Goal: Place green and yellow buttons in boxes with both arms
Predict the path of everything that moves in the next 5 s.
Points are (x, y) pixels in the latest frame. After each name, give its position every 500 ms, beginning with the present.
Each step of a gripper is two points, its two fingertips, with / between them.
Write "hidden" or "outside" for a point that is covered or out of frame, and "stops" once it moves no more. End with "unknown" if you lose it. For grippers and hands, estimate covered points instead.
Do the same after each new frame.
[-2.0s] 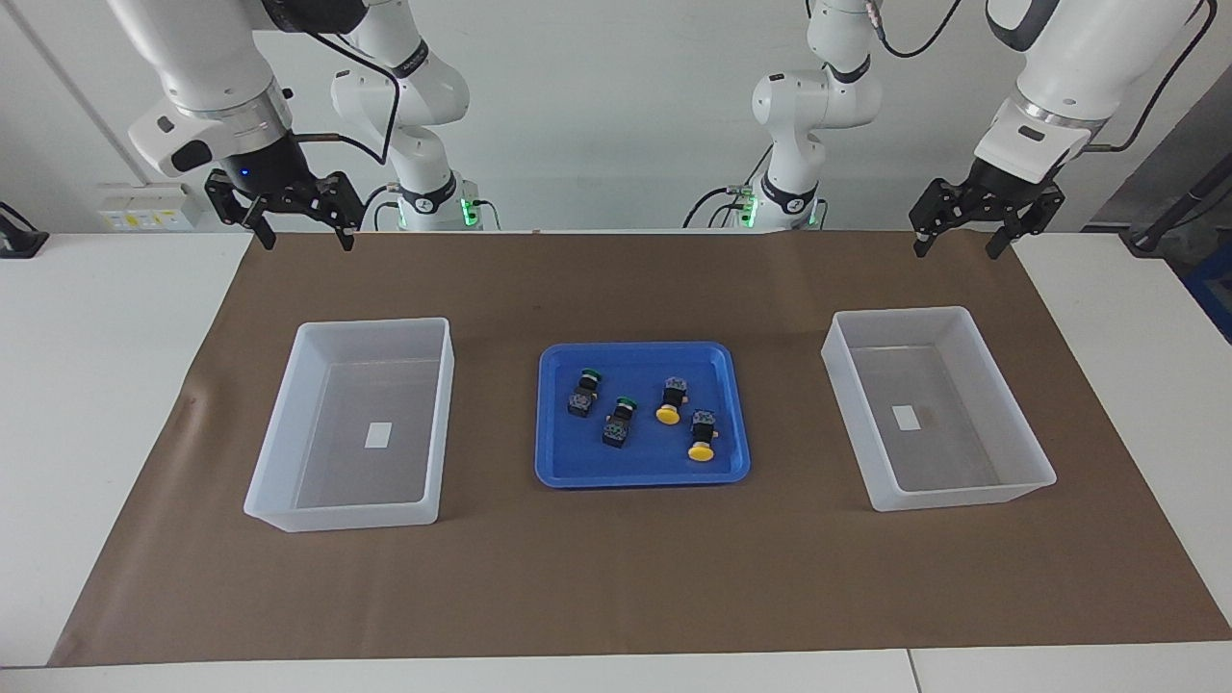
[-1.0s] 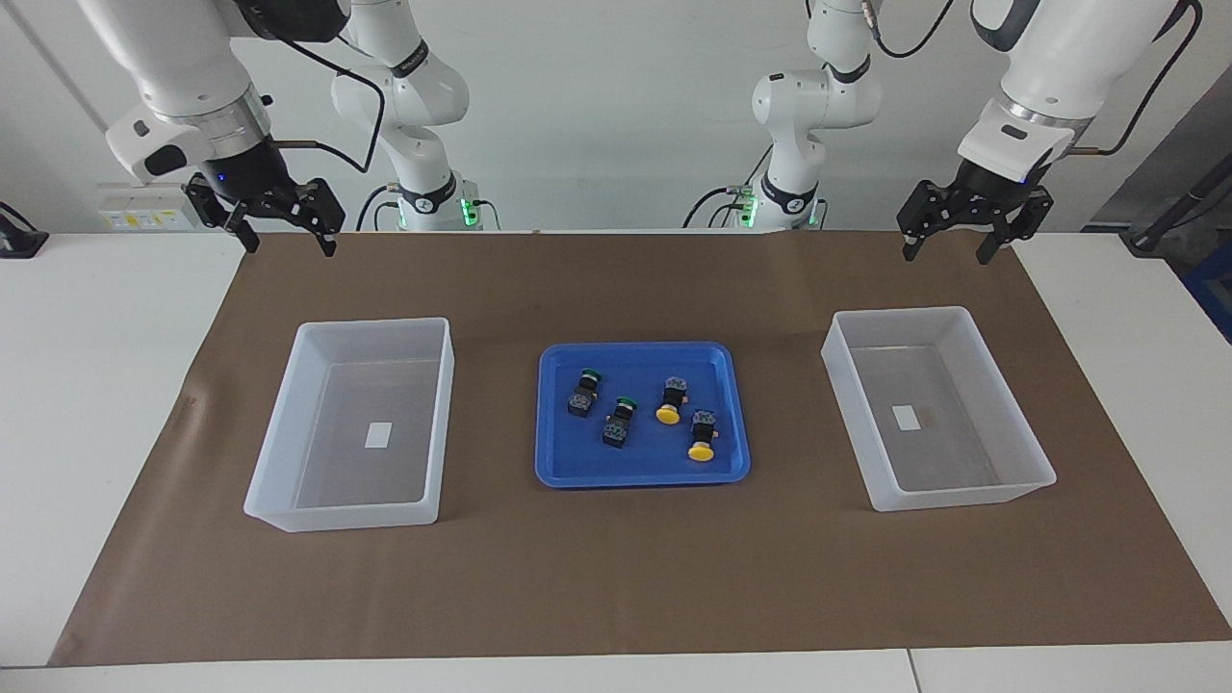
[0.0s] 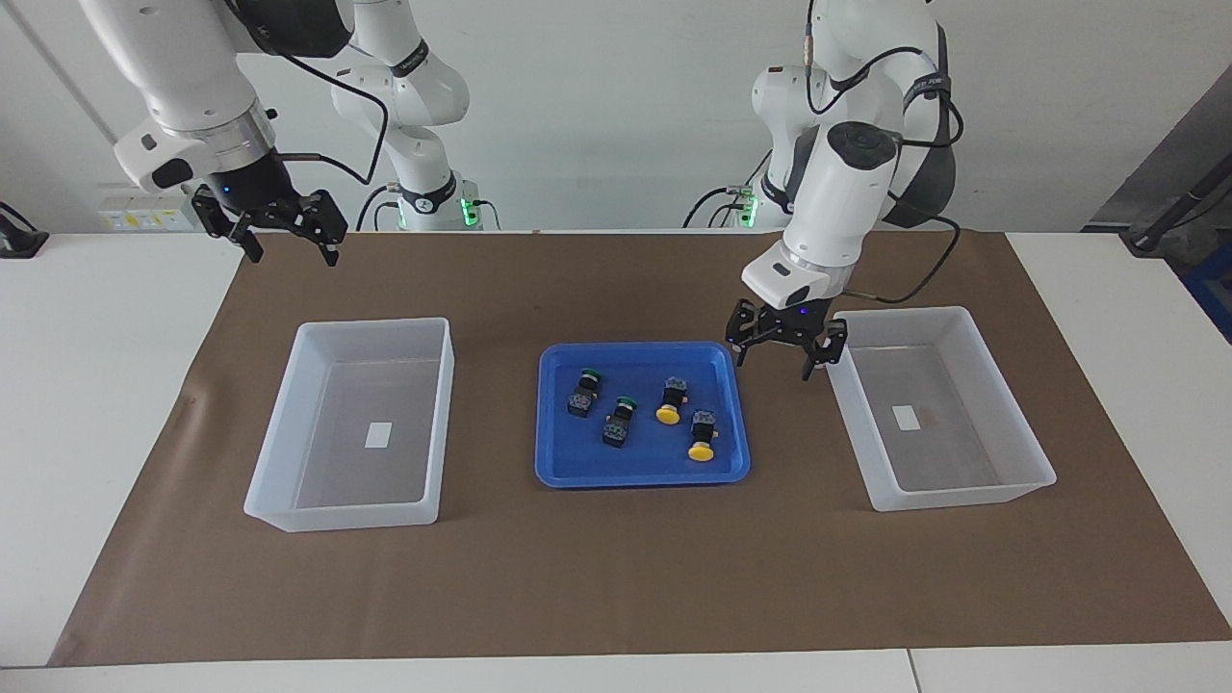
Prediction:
yellow push button: (703, 435) (703, 435) (703, 435) (703, 435) (703, 435) (738, 416) (857, 419) (936, 423) (925, 447) (912, 462) (908, 462)
robot's left gripper: (743, 364)/(803, 376) (705, 403)/(760, 416) (688, 429)/(733, 437) (680, 427)/(721, 433) (689, 430)/(711, 433) (716, 409)/(740, 411) (831, 409)/(855, 407) (919, 414)/(943, 412) (905, 436)/(927, 434) (898, 456)/(925, 453) (917, 439)/(970, 435)
robot's right gripper: (260, 257)/(330, 261) (260, 256)/(330, 260) (260, 256)/(331, 260) (261, 254)/(331, 258) (261, 254)/(331, 258) (263, 255)/(333, 258) (265, 254)/(334, 258) (331, 259)/(398, 267) (421, 296)/(483, 307) (513, 327)/(571, 338) (559, 357)/(615, 364)

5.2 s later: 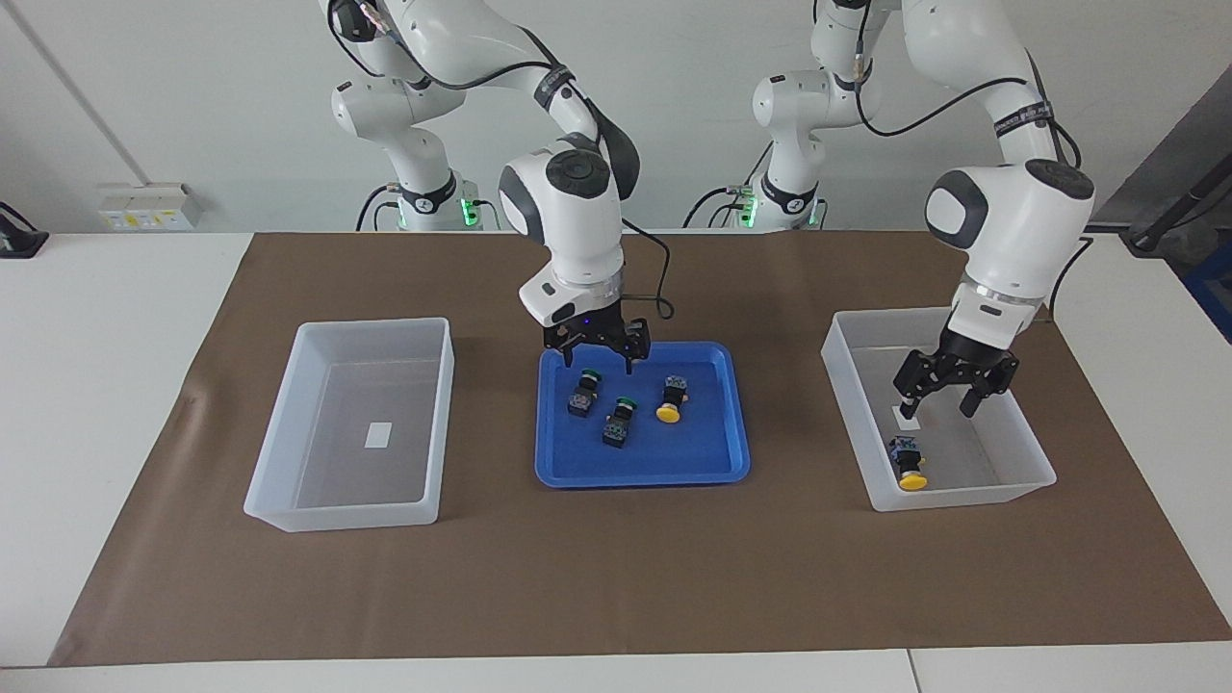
yellow push button: (672, 400) (672, 400) (672, 400) (672, 400) (672, 400) (672, 400) (672, 400) (670, 400) (680, 395) (776, 391) (886, 403)
green push button: (618, 422) (618, 422) (618, 422) (618, 422) (599, 414) (527, 407) (393, 417) (340, 448) (351, 465) stops
robot's left gripper: (909, 413)/(965, 411) (819, 376)/(880, 385) (804, 373)/(865, 384) (795, 372)/(856, 384) (777, 375)/(838, 389) (750, 384)/(810, 400) (675, 363)/(727, 383) (641, 372)/(688, 391) (657, 388)/(678, 396) (742, 371)/(766, 376) (884, 387)/(908, 388)
robot's right gripper: (571, 365)/(626, 372) (593, 399)/(644, 404) (596, 410)/(646, 415) (599, 415)/(640, 420) (606, 417)/(624, 419) (533, 387)/(553, 391) (374, 405)/(396, 406) (335, 443)/(356, 443) (345, 462)/(365, 462) (335, 458)/(390, 458) (347, 401)/(410, 403)

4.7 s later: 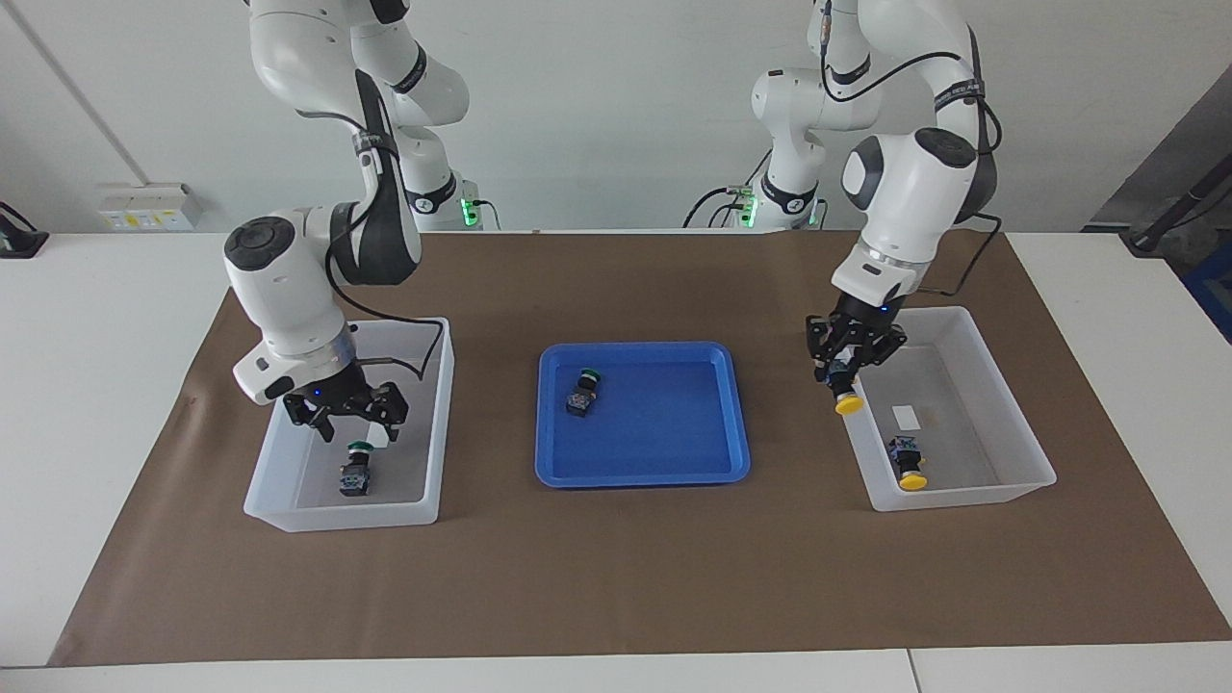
yellow push button: (843, 389) (920, 414) (954, 445) (948, 467) stops
green push button: (583, 393) (583, 393) (583, 393) (583, 393) (588, 394) (530, 375) (407, 380) (380, 394) (383, 403) stops
robot's left gripper: (816, 378)/(841, 380) (921, 397)/(945, 397) (926, 443)/(950, 444) (924, 455)/(964, 456) (945, 414)/(1005, 417) (917, 312)/(981, 320) (934, 257)/(1006, 264) (940, 264)/(1011, 271) (944, 259)/(1018, 266) (933, 252)/(1007, 259) (932, 254)/(1002, 260)
robot's right gripper: (331, 440)/(391, 439) (403, 383)/(464, 387) (540, 359)/(596, 365) (560, 393)/(612, 397) (574, 406)/(605, 409) (534, 388)/(559, 391) (377, 392)/(405, 390) (371, 409)/(395, 405) (358, 411)/(401, 405) (330, 394)/(391, 392) (291, 329)/(357, 335)

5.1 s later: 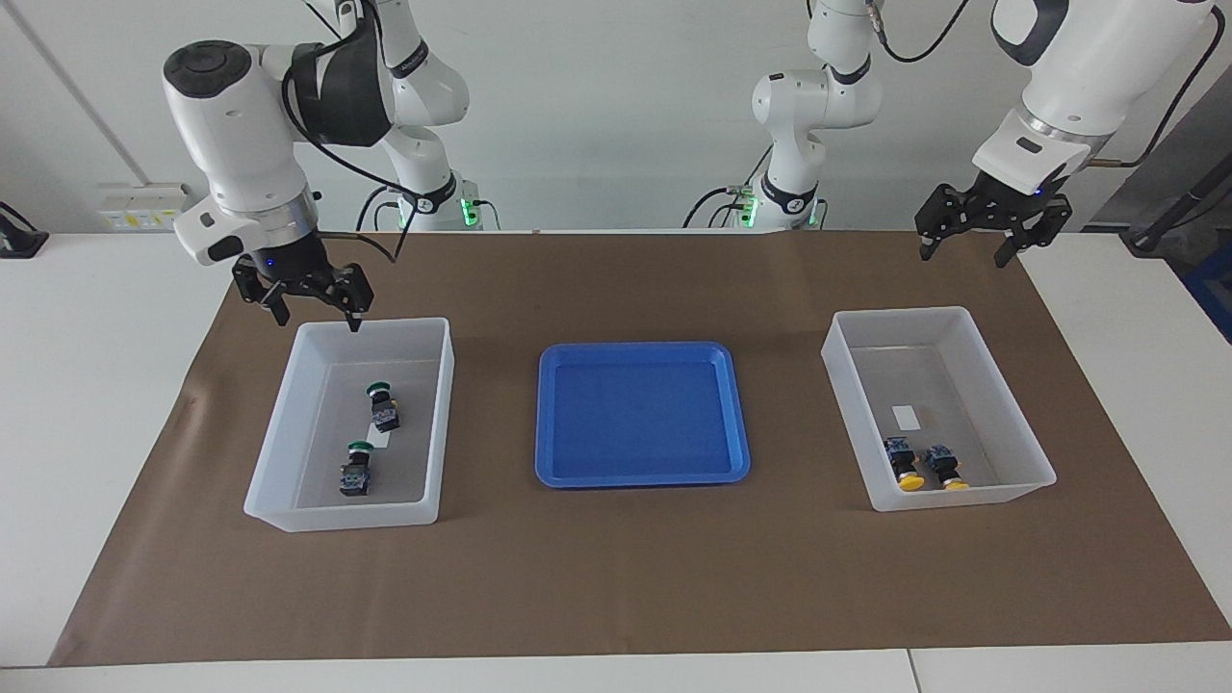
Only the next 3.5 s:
robot's right gripper: (285, 319)/(352, 325) (229, 260)/(299, 272) (211, 238)/(281, 251) (221, 238)/(292, 249) stops

